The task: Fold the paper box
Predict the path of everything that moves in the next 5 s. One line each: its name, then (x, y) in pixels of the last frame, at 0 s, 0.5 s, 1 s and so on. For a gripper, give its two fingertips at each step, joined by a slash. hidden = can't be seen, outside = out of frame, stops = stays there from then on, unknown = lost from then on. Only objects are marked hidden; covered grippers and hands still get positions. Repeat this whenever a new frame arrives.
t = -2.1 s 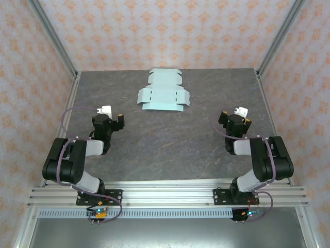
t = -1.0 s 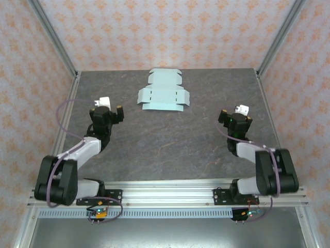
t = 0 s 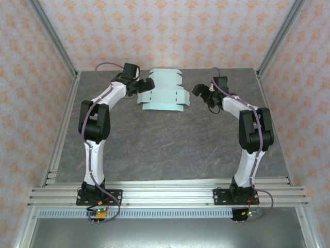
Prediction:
light blue paper box: (164, 91) (176, 100) (179, 104) (181, 107) (183, 108) (190, 99) (197, 90) (195, 103) (186, 130) (186, 130) (175, 126)
robot's left gripper: (137, 91)/(151, 86) (153, 111)/(165, 107) (168, 127)/(181, 120) (168, 107)/(182, 102) (164, 117)/(179, 113) (165, 117)/(180, 113) (150, 92)/(164, 84) (125, 99)/(139, 89) (133, 116)/(147, 108) (141, 139)/(156, 132) (133, 126)/(145, 115)
robot's right gripper: (194, 91)/(205, 99) (194, 96)/(205, 105) (206, 110)/(212, 123) (204, 109)/(208, 121) (203, 102)/(206, 113) (200, 104)/(201, 106) (204, 92)/(204, 92) (168, 110)/(172, 107) (181, 119)/(193, 117) (200, 137)/(210, 143) (165, 136)/(174, 139)

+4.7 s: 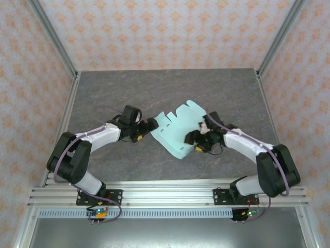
light blue paper box: (182, 129) (170, 124) (175, 121) (180, 119) (177, 118) (170, 119) (168, 127) (173, 128) (178, 124) (180, 121) (182, 123)
robot's left gripper: (143, 136)/(156, 127) (129, 124)/(141, 113) (140, 138)/(151, 129) (153, 111)/(163, 105) (138, 115)/(152, 109) (130, 123)/(145, 116) (137, 121)/(148, 115) (148, 121)/(149, 121) (153, 115)/(153, 115) (155, 111)/(155, 111) (150, 112)/(158, 114)
robot's right gripper: (186, 142)/(194, 147) (172, 133)/(182, 135) (164, 139)/(173, 141) (184, 114)/(195, 117) (183, 96)/(193, 93) (188, 106)/(190, 106) (189, 116)/(192, 116) (190, 105)/(197, 111) (186, 95)/(190, 108) (185, 91)/(186, 103) (185, 97)/(185, 98)

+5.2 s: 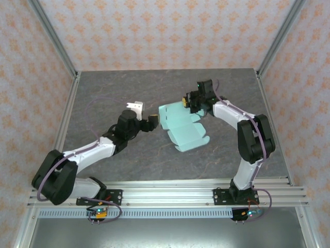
light blue paper box: (184, 124) (186, 123) (180, 119) stops
robot's left gripper: (142, 114)/(156, 116) (132, 122)/(146, 121) (141, 123)/(154, 124) (153, 123)/(164, 125) (158, 123)/(168, 128) (145, 111)/(158, 116) (152, 112)/(164, 117) (157, 113)/(167, 118) (145, 130)/(156, 134) (156, 126)/(166, 130) (160, 124)/(166, 126)
robot's right gripper: (183, 101)/(184, 102) (181, 104)/(181, 105) (174, 100)/(174, 101) (176, 99)/(176, 100) (175, 101)/(175, 102) (174, 101)/(174, 102) stops

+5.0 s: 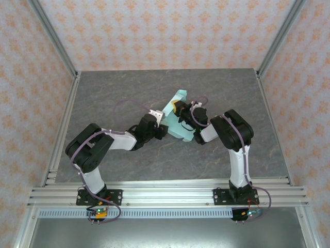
light blue paper box: (180, 117) (179, 118) (177, 119) (177, 119) (177, 119) (177, 119) (177, 120) (177, 122) (175, 126) (176, 130) (176, 132)
robot's left gripper: (160, 124)/(166, 126) (160, 123)/(167, 126) (154, 123)/(163, 127) (158, 125)/(165, 129) (157, 128)/(162, 131) (162, 125)/(167, 127) (156, 122)/(164, 123) (158, 120)/(160, 120) (159, 117)/(161, 117) (158, 123)/(160, 124) (160, 123)/(163, 124)
robot's right gripper: (172, 102)/(172, 103) (171, 102)/(171, 103) (170, 103)/(170, 104) (169, 104)/(169, 104) (169, 104)/(169, 104) (169, 104)/(169, 105) (172, 104)/(172, 105) (174, 105)/(174, 107) (177, 105)/(178, 112) (188, 94)/(199, 99) (174, 110)/(185, 110)

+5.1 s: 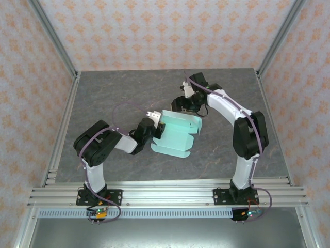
light blue paper box: (176, 133) (173, 135) (171, 135) (167, 133) (163, 131) (163, 129) (163, 129) (165, 127) (166, 126) stops
robot's left gripper: (159, 122)/(163, 123) (161, 116)/(163, 117) (162, 117)/(163, 117) (155, 115)/(156, 115) (153, 115)/(154, 116) (154, 116)/(154, 116) (151, 118)/(152, 118) (152, 117)/(152, 117) (148, 119)/(149, 118) (145, 117)/(146, 117) (145, 118)/(146, 118)
robot's right gripper: (173, 110)/(183, 110) (170, 116)/(178, 116) (170, 117)/(178, 118) (191, 112)/(201, 110) (182, 122)/(187, 116) (175, 118)/(180, 114) (172, 116)/(178, 112) (176, 105)/(178, 104) (173, 102)/(178, 101) (178, 106)/(187, 100) (170, 108)/(176, 102)

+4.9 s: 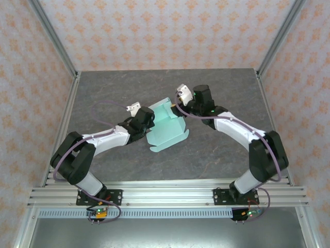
light blue paper box: (167, 125) (166, 125) (166, 125) (166, 122) (166, 122) (167, 122) (168, 121) (170, 120) (170, 118) (171, 114) (169, 112)
robot's left gripper: (145, 119)/(146, 118) (144, 118)/(145, 117) (143, 117)/(144, 117) (145, 117)/(146, 116) (146, 117)/(147, 116) (146, 118)/(147, 117) (147, 116)/(148, 115) (148, 112)/(149, 112) (148, 112)/(149, 112) (149, 113)/(150, 112) (150, 118)/(151, 117)
robot's right gripper: (172, 106)/(179, 100) (170, 104)/(171, 103) (169, 103)/(170, 102) (166, 106)/(176, 101) (172, 105)/(181, 99) (166, 101)/(171, 99) (170, 99)/(177, 96) (172, 106)/(181, 100) (177, 102)/(180, 101) (178, 97)/(192, 94) (180, 118)/(192, 121)

